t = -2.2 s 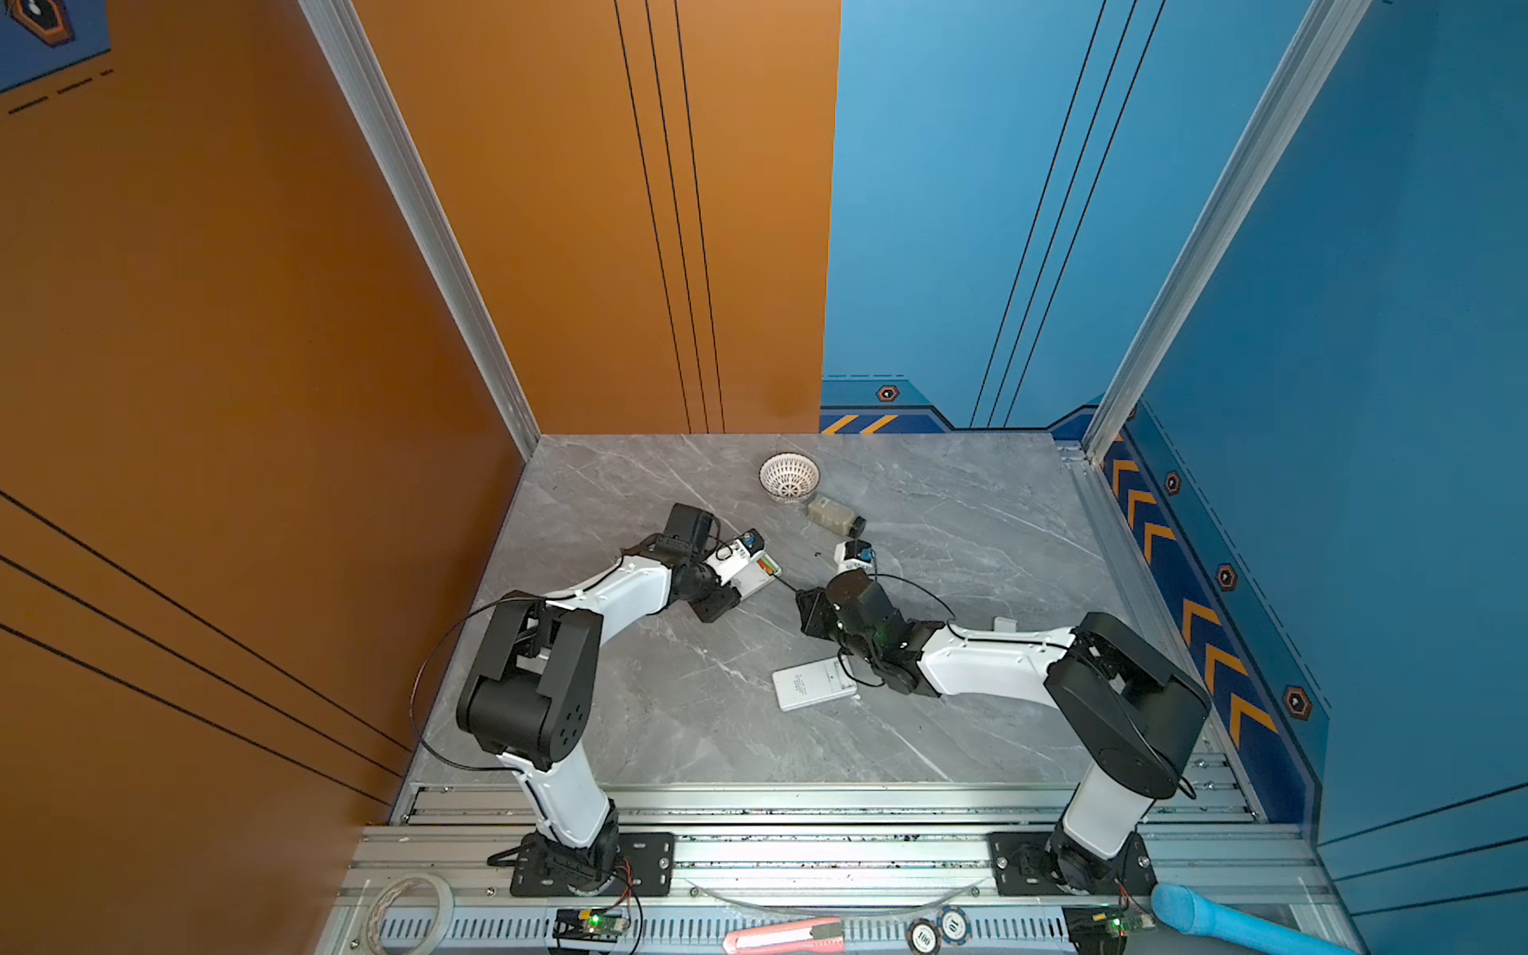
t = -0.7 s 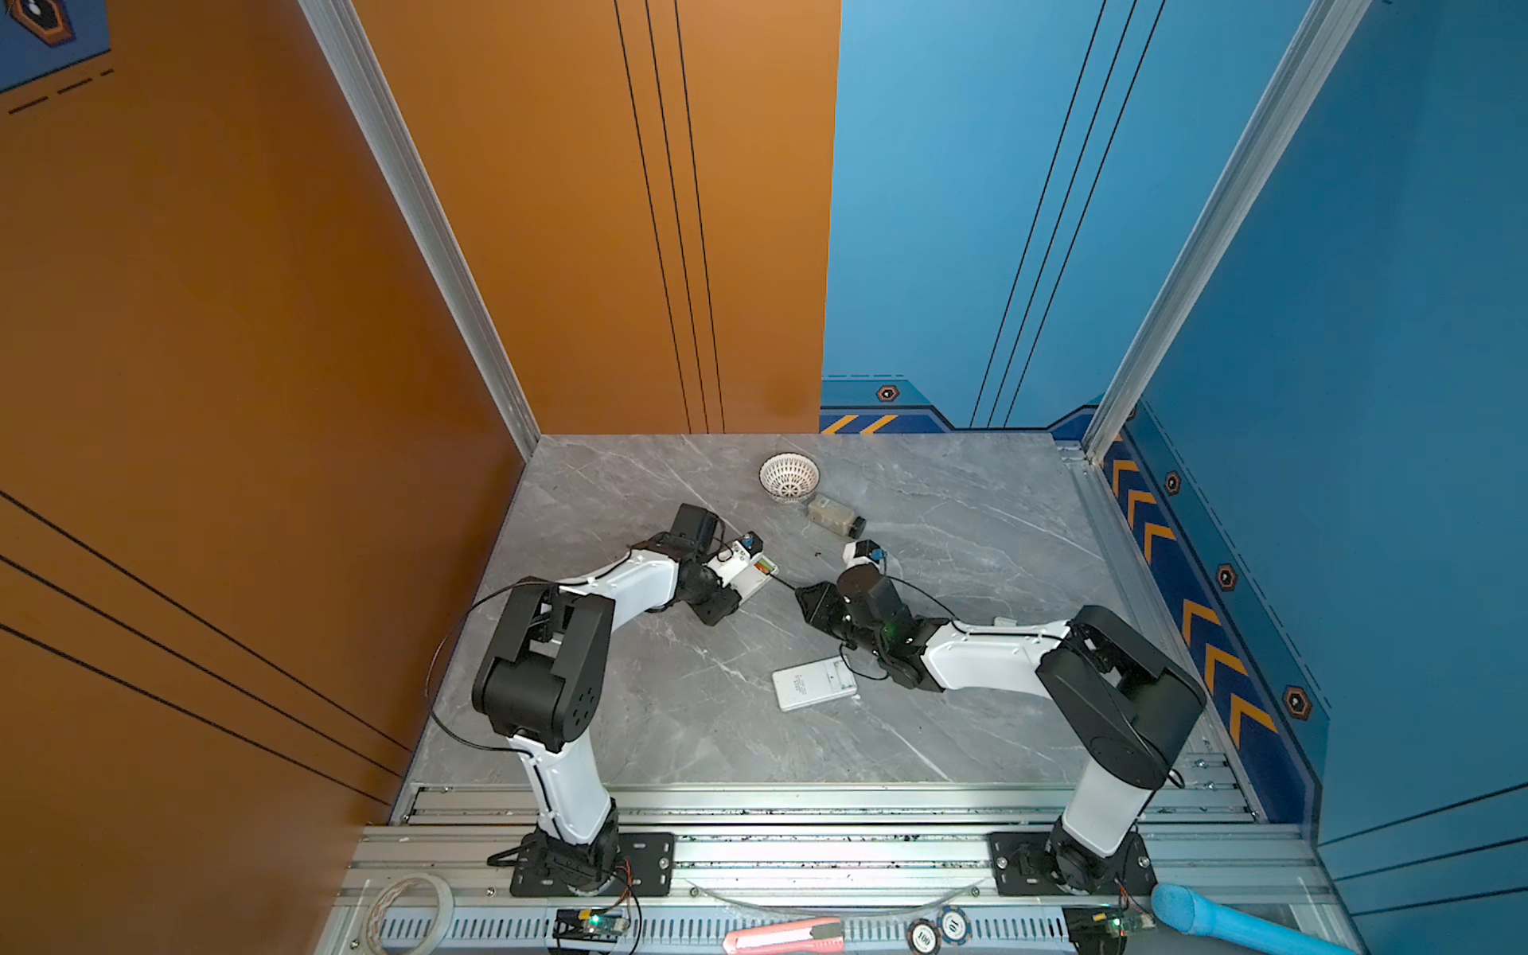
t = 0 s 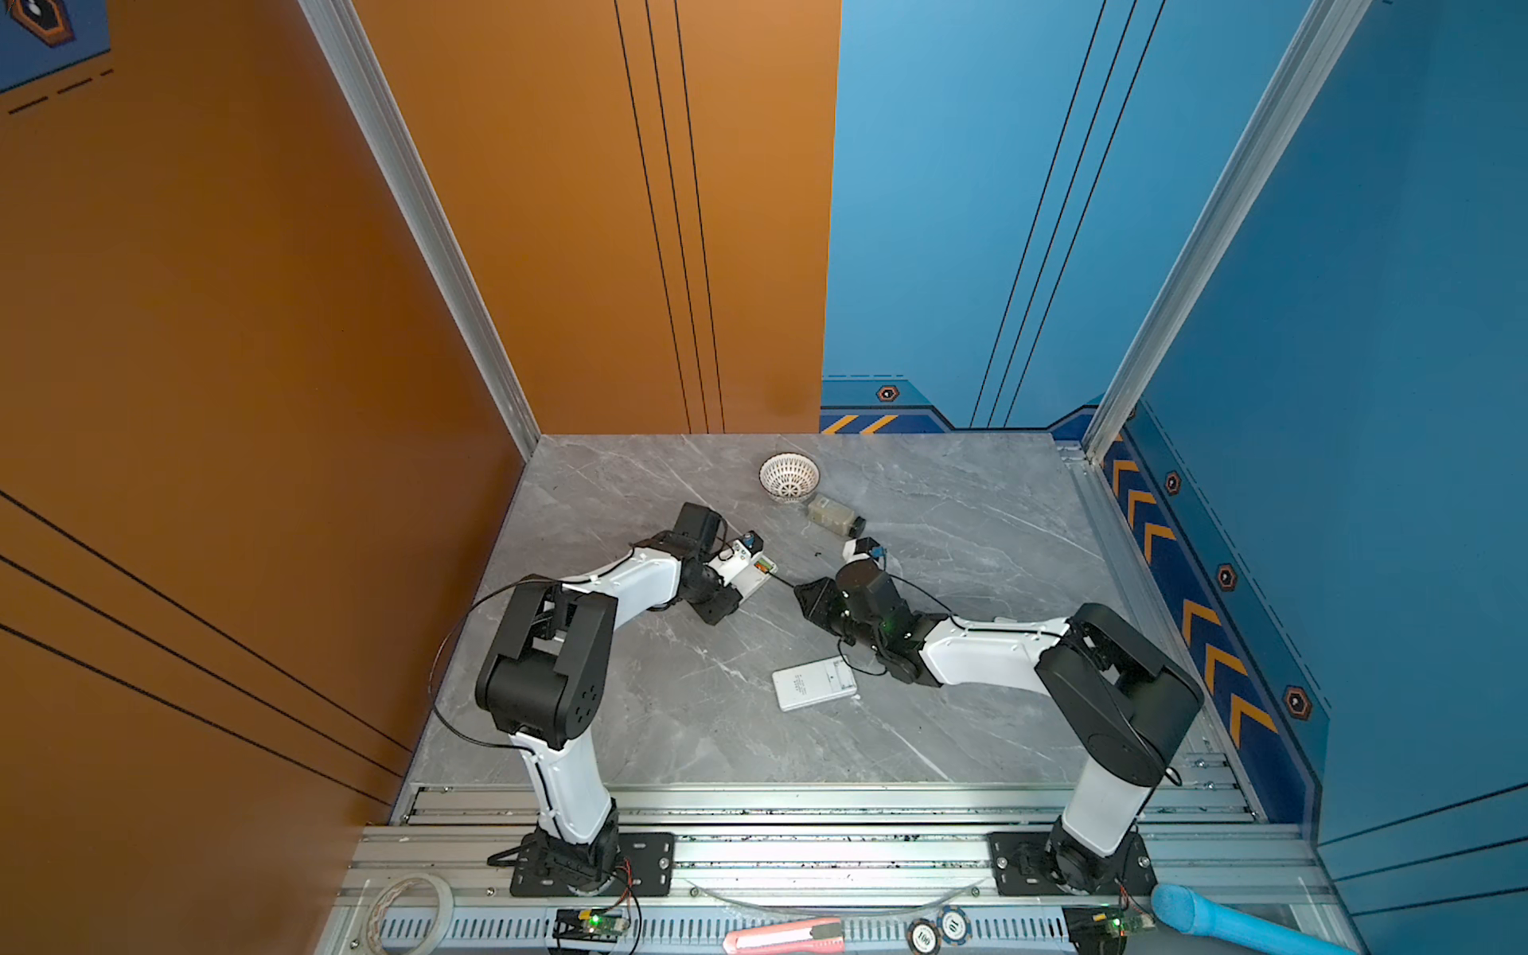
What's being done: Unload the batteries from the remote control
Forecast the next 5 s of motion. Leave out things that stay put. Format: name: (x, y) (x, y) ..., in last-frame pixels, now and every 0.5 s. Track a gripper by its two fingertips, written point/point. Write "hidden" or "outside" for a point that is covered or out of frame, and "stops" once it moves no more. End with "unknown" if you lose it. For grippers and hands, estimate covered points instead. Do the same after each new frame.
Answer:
white remote control: (745, 578) (753, 586) (773, 602) (783, 610) (777, 620) (773, 626) (777, 621) stops
black and yellow screwdriver: (817, 597) (816, 592) (817, 576) (844, 560) (894, 563) (907, 565) (897, 567) (881, 558) (865, 549) (857, 569) (858, 585)
green battery: (764, 563) (764, 563) hidden (805, 594) (799, 600) (797, 604) (799, 601) (807, 608) stops
robot's left gripper: (719, 590)/(737, 611) (729, 597)/(745, 619) (746, 604)/(762, 627) (752, 614)/(766, 638) (751, 631)/(783, 666) (748, 596)/(793, 616) (733, 630)/(779, 657) (743, 637)/(768, 659) (748, 621)/(757, 652) stops
robot's right gripper: (795, 589)/(804, 594) (783, 570)/(791, 576) (788, 577)/(796, 582) (836, 542)/(846, 548) (880, 555)/(890, 562) (892, 560)/(903, 567) (875, 567)/(887, 573) (872, 555)/(883, 560) (844, 549)/(856, 553) (844, 582)/(857, 582) (835, 594)/(848, 593)

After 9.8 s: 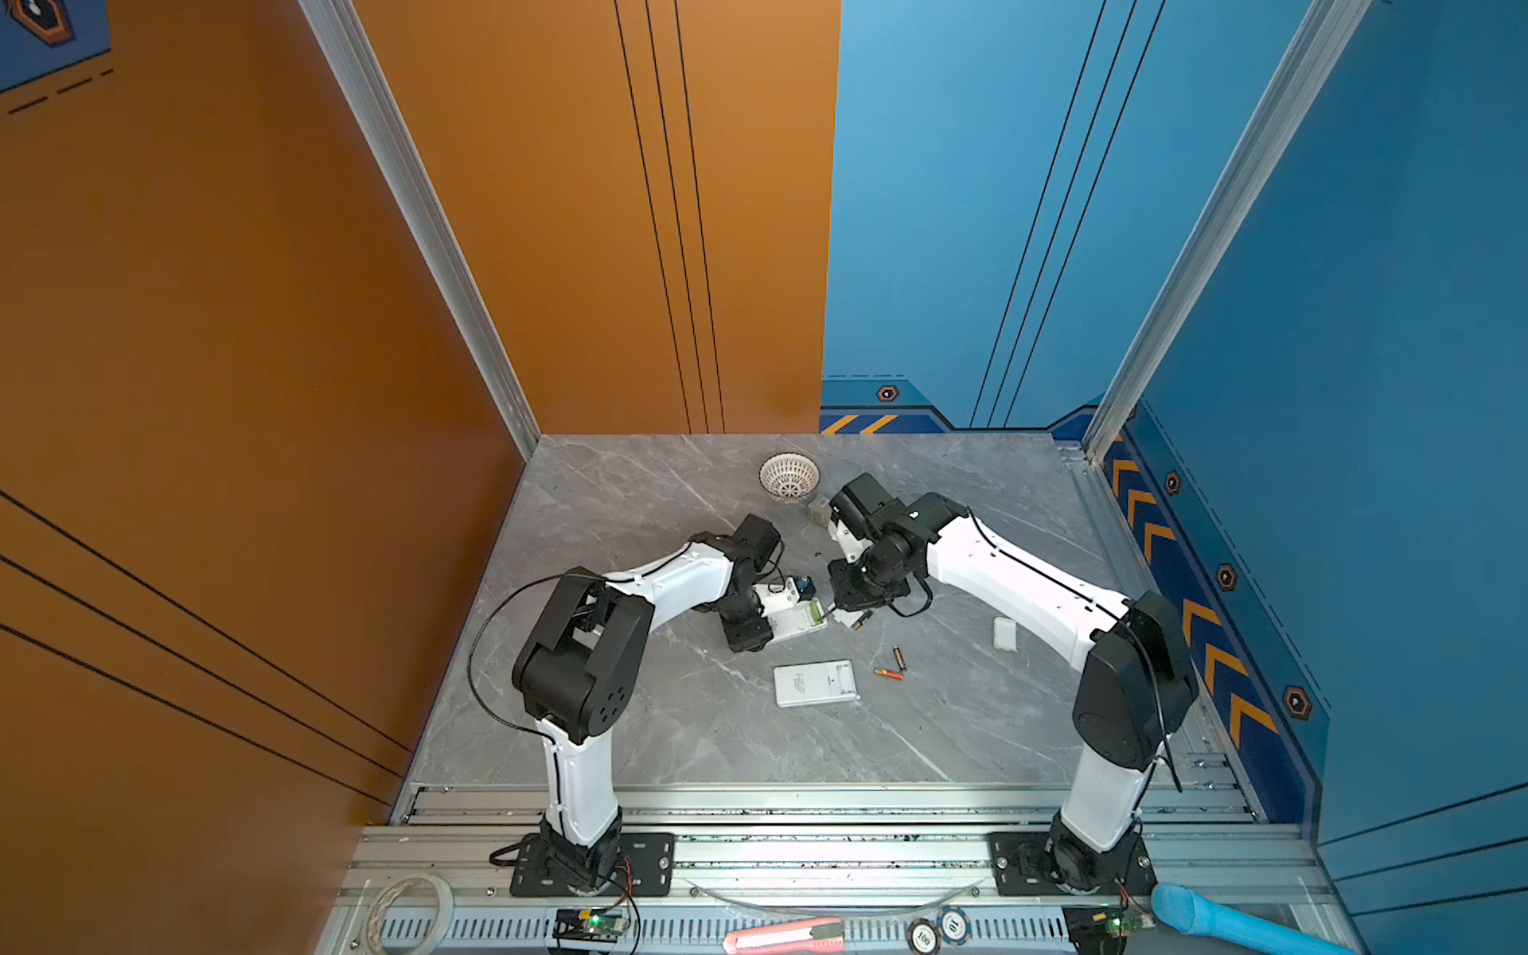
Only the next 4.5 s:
black and yellow screwdriver: (857, 590) (851, 594) (838, 599) hidden hidden hidden (950, 616) stops
green battery: (814, 614) (814, 614) hidden hidden hidden (859, 571) (883, 563) (900, 559) stops
robot's left gripper: (749, 621)/(759, 649) (749, 621)/(759, 649) (750, 621)/(760, 649) (751, 623)/(762, 650) (766, 630)/(779, 652) (749, 622)/(767, 653) (748, 574)/(783, 615) (731, 529)/(778, 560) (593, 569)/(653, 563) (608, 589)/(663, 588)
robot's right gripper: (837, 605)/(851, 602) (840, 606)/(853, 603) (825, 615)/(838, 610) (829, 617)/(842, 612) (837, 614)/(851, 609) (903, 572)/(918, 572) (930, 609)/(972, 628) (924, 570)/(968, 597) (1028, 521)/(1083, 550) (1002, 582)/(1061, 596)

